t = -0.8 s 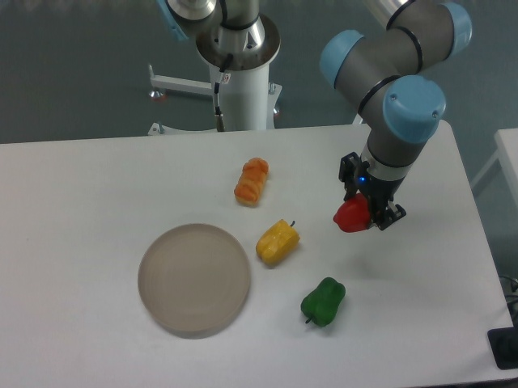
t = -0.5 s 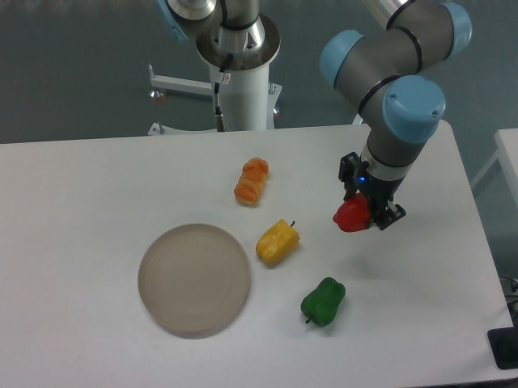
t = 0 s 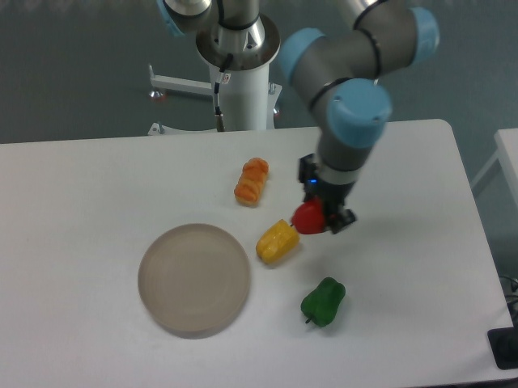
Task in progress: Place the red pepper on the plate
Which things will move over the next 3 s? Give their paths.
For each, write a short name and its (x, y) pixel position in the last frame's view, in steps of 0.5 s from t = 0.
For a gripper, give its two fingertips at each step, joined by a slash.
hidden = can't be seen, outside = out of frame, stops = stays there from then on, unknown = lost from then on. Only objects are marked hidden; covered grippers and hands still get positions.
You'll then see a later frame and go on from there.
red bell pepper: (311, 217) (234, 236) (190, 250) (186, 256) (183, 263) (180, 267) (180, 267)
black robot gripper: (312, 204)/(334, 230) (229, 223)/(254, 249) (182, 236)/(208, 264) (179, 243)/(206, 273) (175, 249)/(204, 283) (211, 236)/(240, 274) (295, 201)/(323, 242)

